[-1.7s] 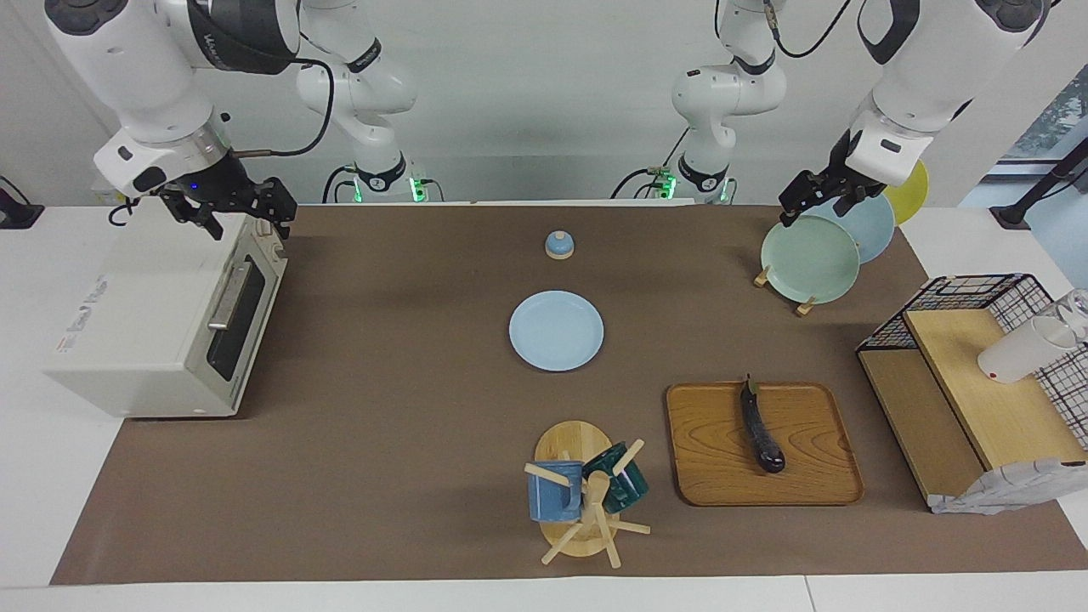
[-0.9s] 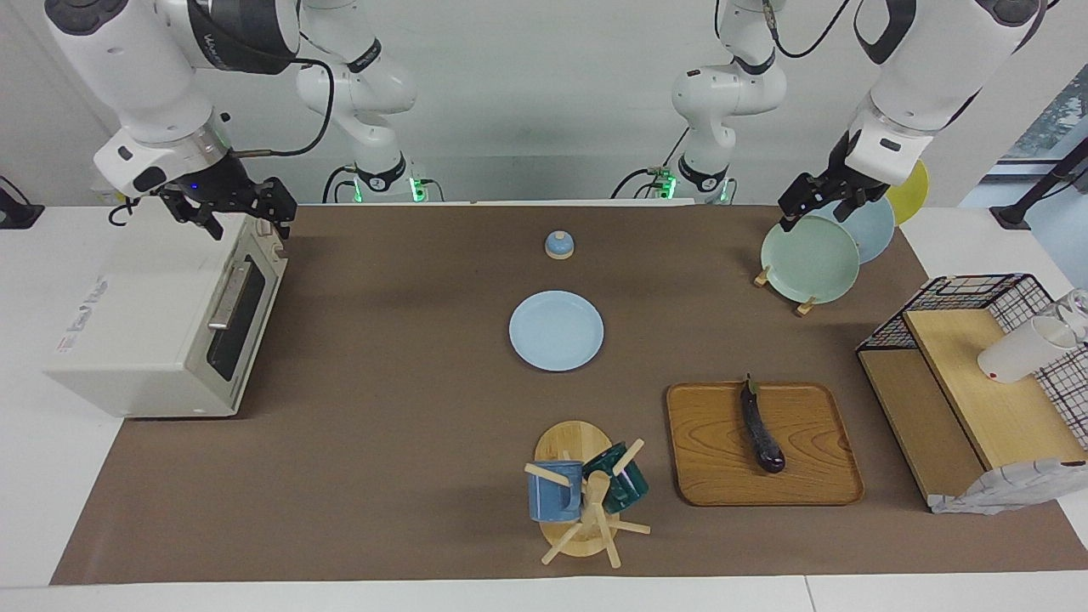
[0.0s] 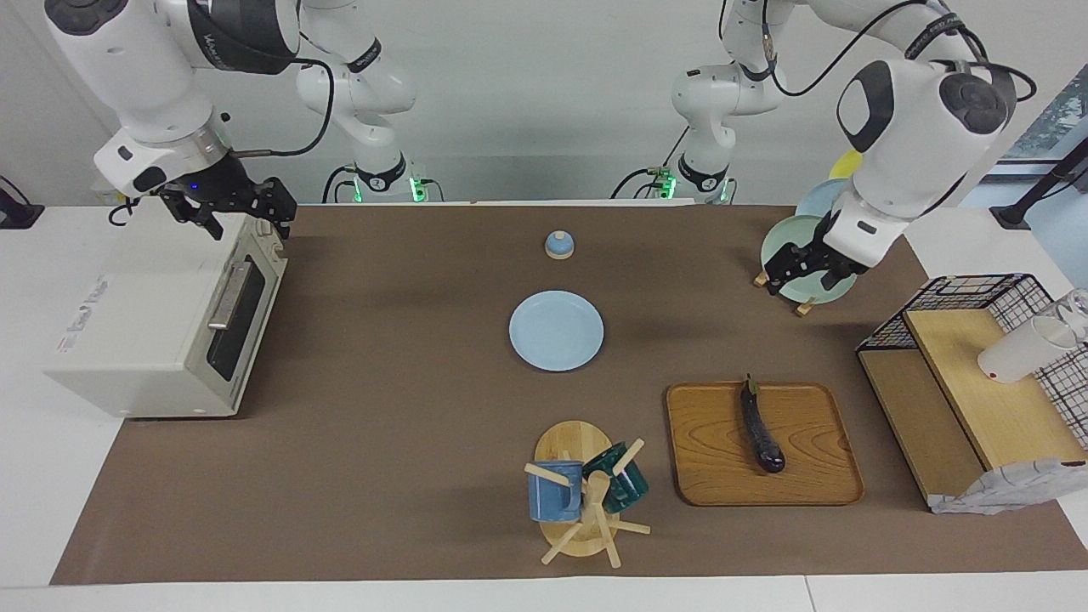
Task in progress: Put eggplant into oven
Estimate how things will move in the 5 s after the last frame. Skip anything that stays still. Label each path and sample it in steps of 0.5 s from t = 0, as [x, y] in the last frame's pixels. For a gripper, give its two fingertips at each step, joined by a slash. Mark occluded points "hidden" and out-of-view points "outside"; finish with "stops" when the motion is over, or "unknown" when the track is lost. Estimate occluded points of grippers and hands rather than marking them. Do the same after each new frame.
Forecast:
dark purple eggplant: [762, 432] [762, 432] [762, 432] [762, 432] [763, 433] [766, 422] [712, 365] [639, 336] [576, 330] [569, 337] [562, 335]
robot's left gripper: [774, 301]/[824, 296] [761, 360]/[811, 360] [743, 400]/[791, 402] [734, 412]/[781, 414] [741, 415]/[772, 417] [752, 414]/[766, 414] [718, 348]/[732, 348] [623, 317]/[637, 317] [567, 319]/[580, 321] [560, 330]/[572, 332] [552, 328]/[576, 331]
robot's right gripper: [220, 235]/[283, 235] [220, 235]/[283, 235] [220, 235]/[283, 235] [220, 235]/[283, 235] [220, 235]/[283, 235] [220, 235]/[283, 235] [220, 235]/[283, 235] [225, 235]/[286, 234] [236, 262]/[258, 259] [245, 264]/[245, 264] [240, 273]/[240, 273]

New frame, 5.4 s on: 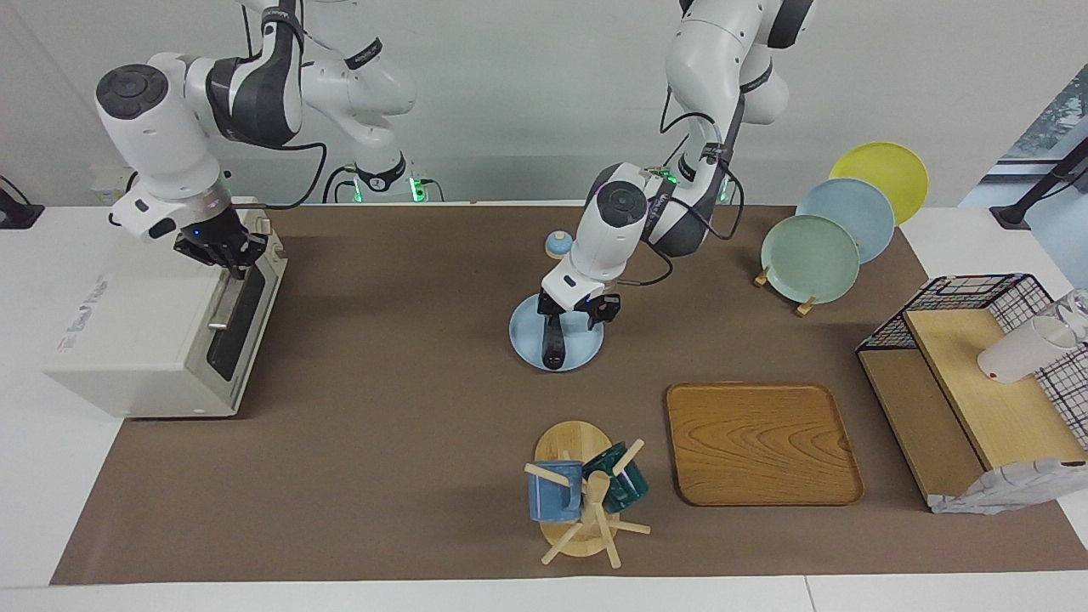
oven door with glass window: [241, 318] [242, 318] [245, 321] [256, 326] [270, 333] [283, 339] [293, 342] stops
robot's left gripper: [563, 327]/[609, 329] [674, 347]/[722, 340] [738, 338]/[786, 331] [772, 288]/[822, 282] [770, 254]/[822, 248] [766, 252]/[817, 246] [767, 249]/[818, 243] stops
robot's right gripper: [235, 278]/[235, 278] [237, 280]/[238, 280] [255, 284]/[255, 284] [289, 306]/[289, 306] [315, 321]/[315, 321] [331, 337]/[331, 337] [339, 349]/[339, 349] [392, 337]/[403, 336] [502, 313]/[527, 312] [593, 341]/[616, 339] [595, 337]/[617, 335]

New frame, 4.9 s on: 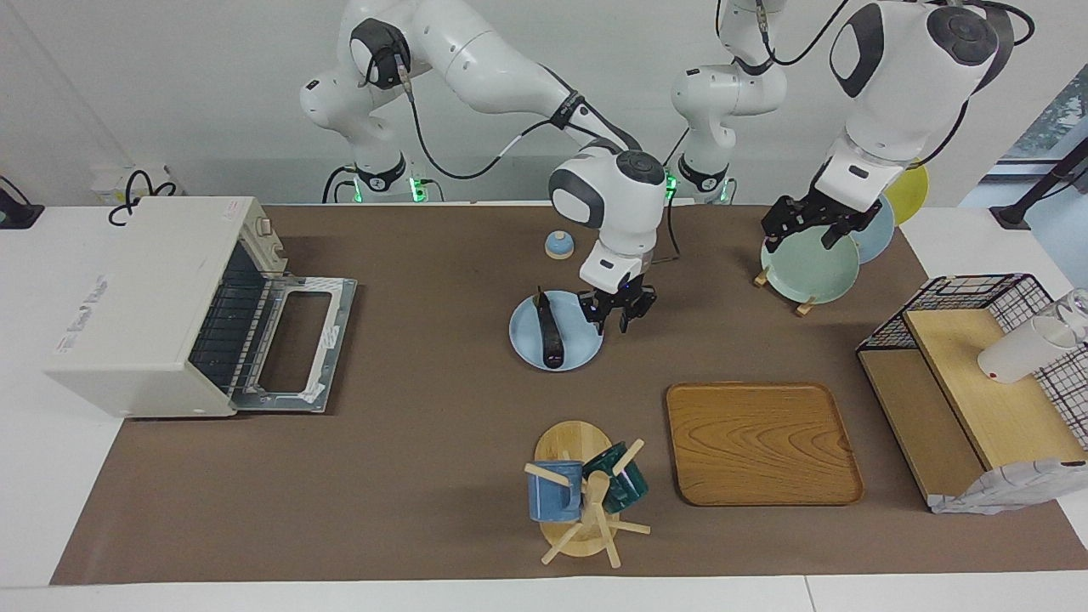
dark purple eggplant: [549, 333] [549, 333] [549, 333] [537, 335] [476, 325] [341, 315] [249, 318] [222, 324] stops
light blue plate: [556, 330] [556, 330] [556, 330] [547, 331] [488, 321] [355, 308] [262, 313] [234, 319] stops
robot's right gripper: [600, 335]/[622, 333] [588, 339]/[609, 337] [587, 337]/[604, 336] [589, 328]/[590, 328] [531, 318]/[533, 318] [387, 303]/[388, 303] [315, 309]/[316, 309] [279, 312]/[280, 312] [280, 315]/[282, 315] [284, 316]/[289, 316] [280, 317]/[296, 317]

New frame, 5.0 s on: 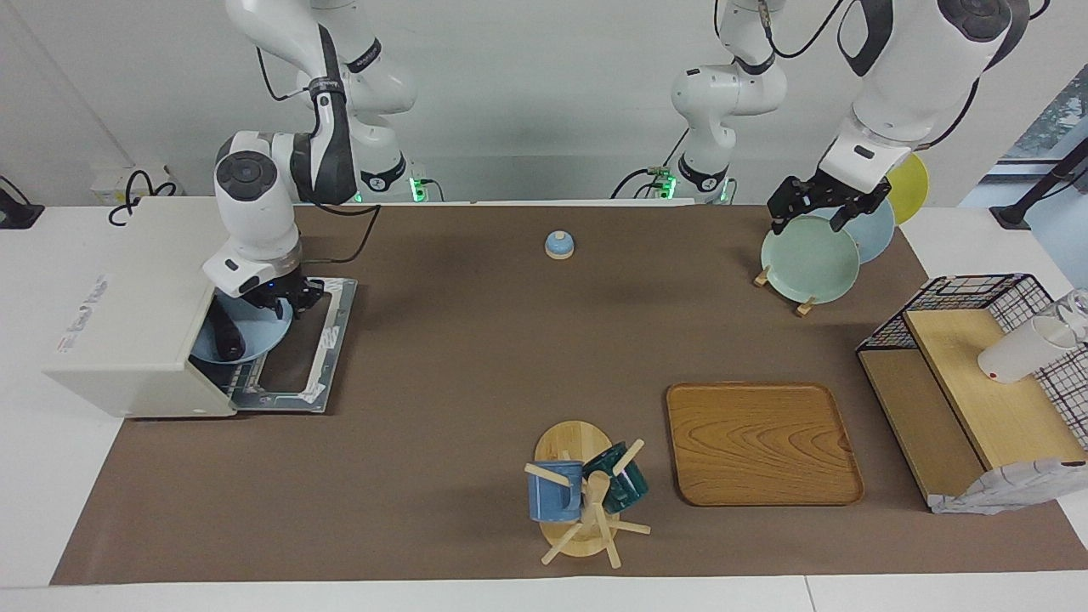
light blue plate: [240, 320] [240, 320] [240, 320] [240, 320] [236, 318] [221, 315] [205, 315] stops
oven door with glass window: [296, 343] [296, 343] [296, 343] [296, 343] [292, 342] [274, 334] [249, 322] [241, 318] stops
robot's right gripper: [279, 317]/[298, 317] [345, 325]/[345, 325] [364, 346]/[364, 345] [352, 350]/[353, 350] [343, 352]/[344, 352] [308, 333]/[308, 333] [246, 311]/[246, 311] [229, 284]/[230, 284] [247, 254]/[260, 253] [229, 251]/[276, 245] [221, 248]/[282, 243]

